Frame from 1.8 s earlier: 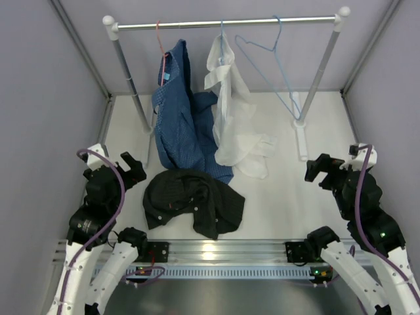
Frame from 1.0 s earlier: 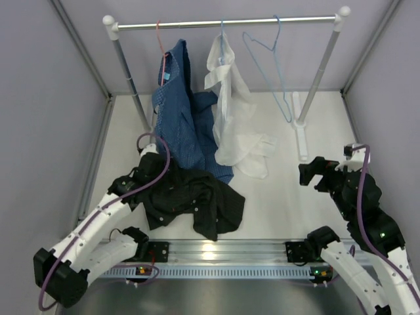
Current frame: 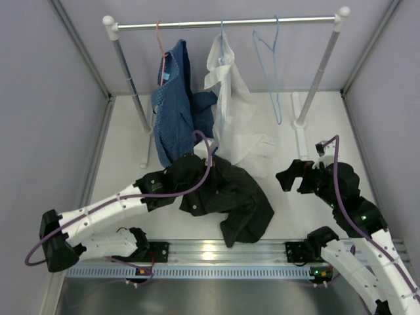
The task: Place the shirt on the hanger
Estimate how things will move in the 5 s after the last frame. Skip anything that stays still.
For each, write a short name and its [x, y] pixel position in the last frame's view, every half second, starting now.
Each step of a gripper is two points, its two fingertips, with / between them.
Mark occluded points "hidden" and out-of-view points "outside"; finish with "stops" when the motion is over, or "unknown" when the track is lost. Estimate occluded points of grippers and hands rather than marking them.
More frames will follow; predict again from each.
black pinstriped shirt: [230, 199] [245, 197] [252, 197] [250, 197] [253, 195] [259, 194] [260, 195] [261, 194] [253, 197] [248, 199] [244, 178]
robot's left gripper: [226, 182]/[227, 182] [208, 159]/[232, 162] [173, 191]/[196, 188] [162, 190]/[184, 184] [162, 187]/[185, 183] [211, 185]/[229, 191] [227, 190]/[241, 194] [242, 191]/[242, 191] [206, 167]/[206, 167] [209, 164]/[210, 164] [210, 158]/[210, 158]
robot's right gripper: [277, 174]/[299, 173] [273, 173]/[295, 170] [229, 186]/[249, 173] [224, 189]/[229, 185] [232, 159]/[232, 159] [253, 169]/[254, 169] [257, 171]/[257, 170] [258, 167]/[259, 166] [263, 157]/[278, 150] [235, 191]/[247, 176] [241, 172]/[242, 171]

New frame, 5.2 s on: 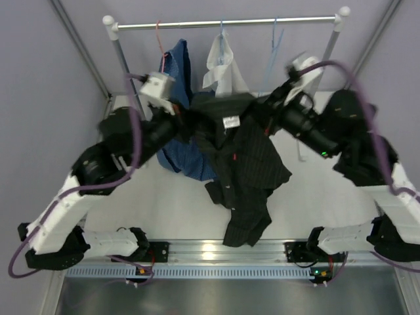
black pinstriped shirt: [240, 159] [208, 188] [202, 215] [201, 216] [201, 215] [200, 216] [200, 216] [204, 212] stops
robot's left gripper: [203, 113]/[204, 113] [232, 135]/[233, 135] [233, 189]/[233, 189] [239, 185]/[240, 186] [229, 187]/[231, 188] [224, 193]/[227, 195] [217, 186]/[227, 196] [215, 170]/[235, 184] [228, 170]/[242, 179] [238, 180]/[241, 182] [230, 181]/[232, 183]
robot's right gripper: [244, 103]/[244, 103] [258, 137]/[259, 137] [273, 180]/[273, 179] [260, 185]/[279, 172] [246, 191]/[256, 172] [236, 187]/[243, 166] [235, 179]/[235, 179] [246, 162]/[246, 162] [249, 164]/[249, 163] [251, 162]/[251, 162] [254, 162]/[255, 161]

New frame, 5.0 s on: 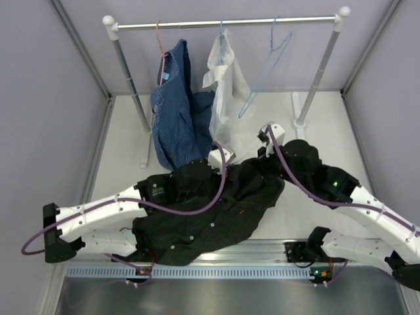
robot's left gripper: [230, 180]/[232, 182] [223, 178]/[233, 187] [245, 181]/[247, 183] [239, 175]/[239, 175] [238, 180]/[242, 183] [239, 183]/[239, 183] [227, 183]/[227, 184] [224, 195]/[224, 195] [223, 200]/[223, 200] stops
robot's right gripper: [253, 162]/[254, 161] [258, 162]/[259, 161] [259, 162]/[260, 162] [260, 163]/[261, 162] [259, 163]/[260, 163] [259, 163]/[260, 163] [256, 142]/[281, 134] [256, 91]/[282, 93] [257, 85]/[271, 86] [275, 89]/[277, 89] [273, 93]/[274, 93]

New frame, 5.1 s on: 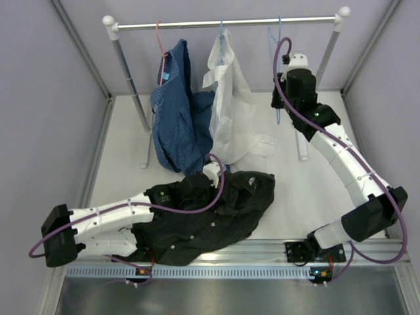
black pinstriped shirt: [201, 216] [201, 216] [201, 216] [202, 214] [203, 212] [204, 210] [203, 211] [201, 213] [199, 211] stops
light blue wire hanger: [276, 64] [273, 65] [275, 53] [279, 87] [282, 135] [284, 179] [272, 187] [250, 189] [236, 183] [225, 175] [218, 173]
robot's left gripper: [223, 201]/[223, 201] [223, 201]/[223, 201] [223, 201]/[223, 201] [220, 195]/[220, 195] [214, 181]/[214, 181] [215, 173]/[215, 173] [224, 177]/[224, 177] [230, 192]/[230, 192] [223, 180]/[223, 181] [215, 172]/[215, 172] [210, 167]/[210, 167]
robot's right gripper: [274, 92]/[275, 92] [276, 91]/[276, 91] [279, 80]/[279, 80] [282, 84]/[282, 84] [299, 150]/[299, 150] [304, 201]/[304, 201] [292, 207]/[292, 207] [264, 206]/[264, 206] [250, 199]/[250, 199] [235, 191]/[235, 190] [225, 187]/[225, 187]

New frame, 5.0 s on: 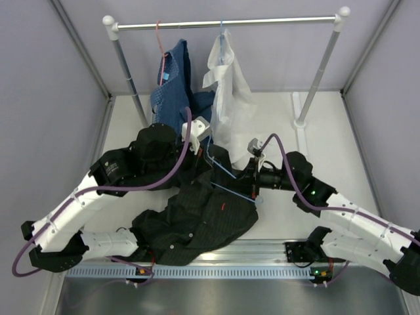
black pinstriped shirt: [198, 208] [196, 203] [194, 200] [193, 199] [194, 202] [193, 205] [192, 206] [191, 206] [190, 207] stops
light blue wire hanger: [218, 173] [220, 167] [224, 170] [232, 174] [236, 179] [233, 182] [231, 181] [226, 179] [203, 171] [192, 169] [195, 169]
robot's left gripper: [210, 167]/[210, 167] [204, 162]/[210, 167] [175, 134]/[197, 156] [214, 144]/[221, 170] [227, 147]/[230, 165] [228, 162]/[229, 166] [228, 166]/[228, 168] [225, 165]/[225, 167] [189, 165]/[189, 166] [179, 165]/[179, 166] [183, 163]/[183, 164]
robot's right gripper: [225, 185]/[225, 185] [228, 184]/[228, 184] [229, 184]/[229, 184] [239, 188]/[239, 187] [244, 192]/[244, 192] [245, 192]/[245, 192] [247, 193]/[247, 192] [248, 194]/[254, 175] [265, 169]/[280, 164] [244, 172]/[253, 169] [223, 185]/[226, 179]

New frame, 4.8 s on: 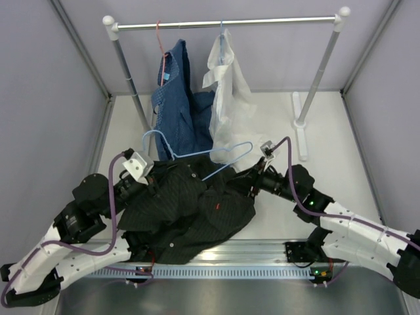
black pinstriped shirt: [186, 207] [188, 209] [188, 209] [191, 209] [195, 209] [200, 207] [205, 205] [209, 193] [213, 189] [214, 200] [223, 214]
light blue wire hanger: [191, 169] [196, 170] [195, 170] [197, 171] [202, 173] [207, 173] [214, 173] [217, 155] [219, 150] [234, 172] [246, 202]
robot's left gripper: [177, 162]/[177, 163] [184, 164]/[185, 165] [184, 164]/[185, 165] [185, 166]/[185, 167] [193, 175]/[193, 176] [200, 161]/[201, 162] [210, 173]/[211, 174] [207, 155]/[208, 155] [211, 149]/[212, 150] [220, 163]/[220, 164] [243, 199]/[242, 200]
robot's right gripper: [227, 181]/[232, 176] [221, 185]/[224, 180] [219, 187]/[219, 187] [245, 160]/[245, 160] [256, 158]/[257, 158] [263, 156]/[263, 156] [268, 144]/[269, 144] [249, 153]/[249, 153] [235, 175]/[236, 174] [279, 183]/[286, 167] [249, 193]/[250, 176]

